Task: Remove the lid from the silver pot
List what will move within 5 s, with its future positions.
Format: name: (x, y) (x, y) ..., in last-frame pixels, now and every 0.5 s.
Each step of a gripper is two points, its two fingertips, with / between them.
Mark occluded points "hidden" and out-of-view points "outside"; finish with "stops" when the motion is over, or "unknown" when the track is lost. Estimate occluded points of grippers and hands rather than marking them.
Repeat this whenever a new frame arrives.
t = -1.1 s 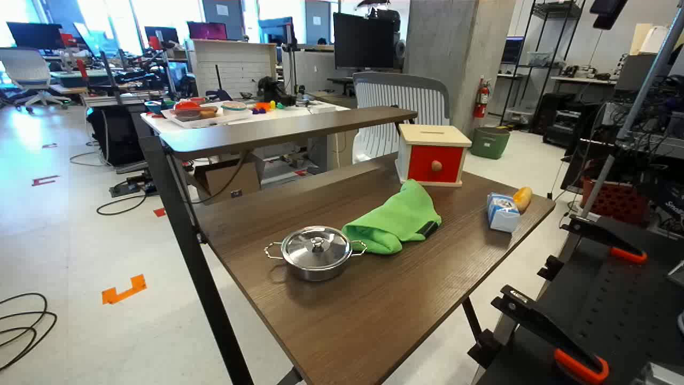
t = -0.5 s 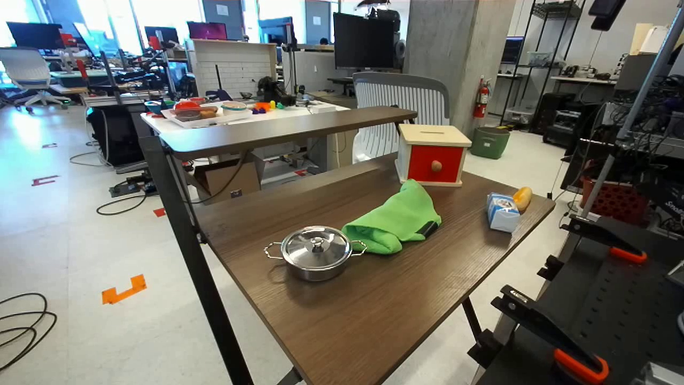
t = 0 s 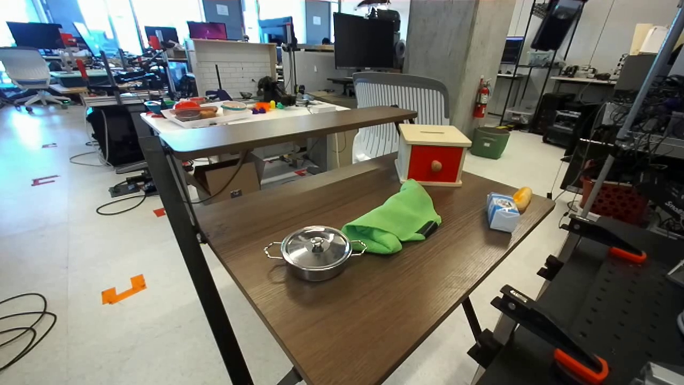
silver pot lid: (316, 247) (316, 247) (316, 247) (316, 247) (316, 247) (316, 247) (315, 248) (316, 242) (325, 217) (331, 210) (330, 222)
gripper: (538, 49)/(544, 49) (451, 90)/(453, 104) (392, 169)/(380, 202) (356, 196)/(332, 230) (340, 212)/(309, 245) (335, 223)/(303, 255) (325, 237)/(305, 257) (320, 242)/(313, 249) (327, 219)/(320, 224) (341, 199)/(335, 203) (335, 219)/(329, 224)

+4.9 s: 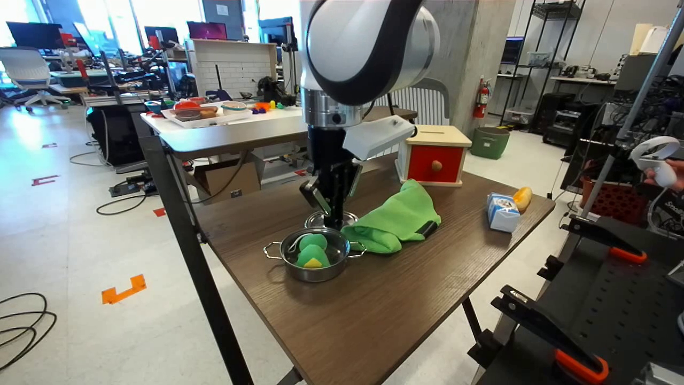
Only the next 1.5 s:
silver pot lid: (331, 222) (322, 219) (314, 219) (314, 219)
gripper: (337, 220)/(331, 224) (328, 214)/(321, 219) (333, 203)/(309, 219) (320, 141)/(286, 154)

